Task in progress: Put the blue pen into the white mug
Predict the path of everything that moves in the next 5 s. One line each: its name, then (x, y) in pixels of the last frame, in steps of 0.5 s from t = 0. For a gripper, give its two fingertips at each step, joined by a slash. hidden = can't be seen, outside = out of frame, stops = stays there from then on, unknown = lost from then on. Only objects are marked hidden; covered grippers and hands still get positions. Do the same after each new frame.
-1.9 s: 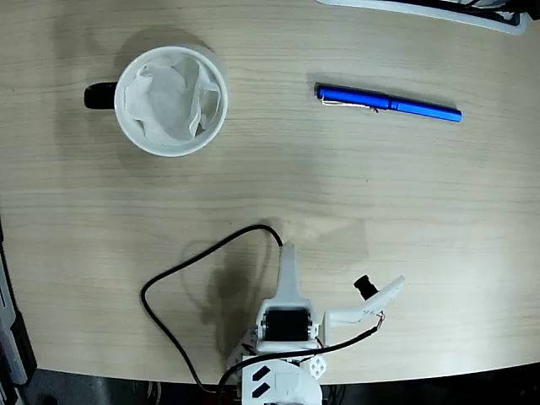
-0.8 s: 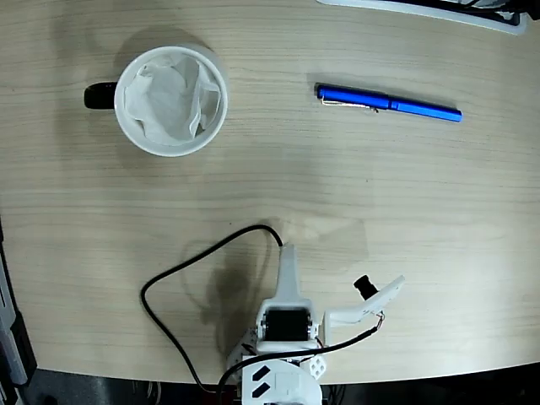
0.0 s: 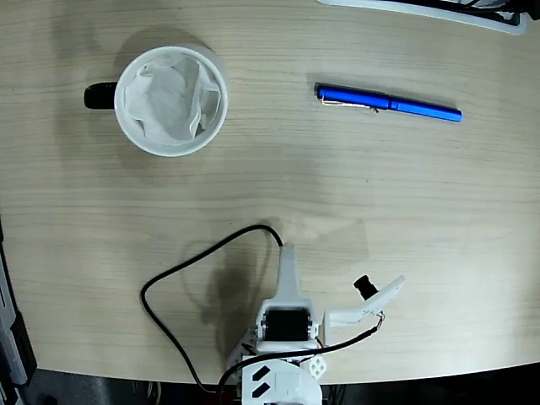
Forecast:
gripper: (288, 246)/(288, 246) (288, 246)/(288, 246) (291, 249)/(291, 249) (303, 249)/(303, 249) (329, 205)/(329, 205) (352, 147)/(352, 147) (359, 118)/(359, 118) (354, 122)/(359, 110) (345, 122)/(354, 100) (350, 112)/(359, 89) (348, 108)/(358, 83)

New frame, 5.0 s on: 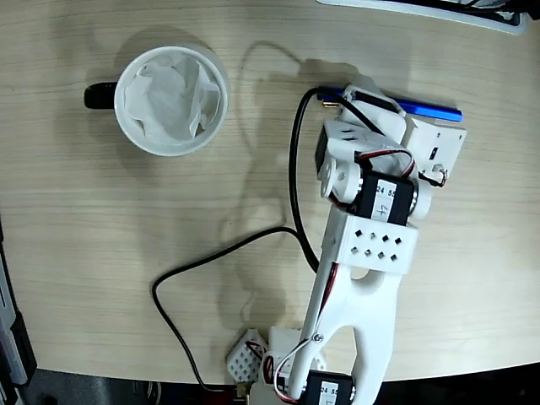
blue pen: (389, 104) (388, 108) (388, 112) (386, 114) (379, 123) (352, 142) (343, 161) (331, 150) (292, 142) (244, 146) (191, 157)
gripper: (348, 108)/(358, 83) (346, 108)/(355, 83) (346, 108)/(349, 100) (347, 108)/(350, 100) (343, 111)/(346, 103) (306, 134)/(308, 126) (295, 156)/(298, 147) (279, 143)/(282, 135) (215, 141)/(216, 136) (174, 150)/(176, 148) (130, 169)/(136, 168)

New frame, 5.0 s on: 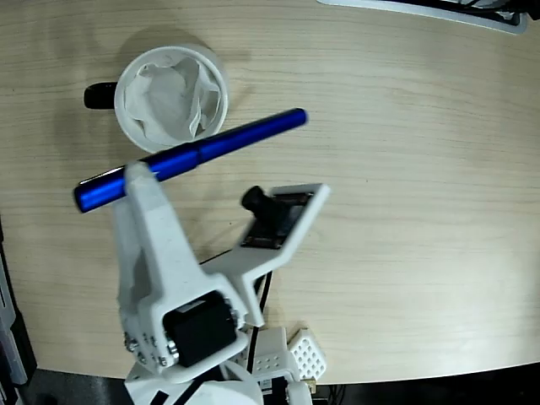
blue pen: (191, 157) (105, 168) (105, 171) (112, 151) (133, 103) (143, 80) stops
gripper: (130, 169)/(136, 168) (47, 192)/(52, 190) (61, 183)/(69, 179) (70, 157)/(77, 153) (63, 154)/(108, 125) (48, 199)/(48, 199) (173, 219)/(173, 219) (278, 207)/(278, 207) (287, 230)/(287, 230) (288, 238)/(288, 238) (288, 248)/(288, 248)

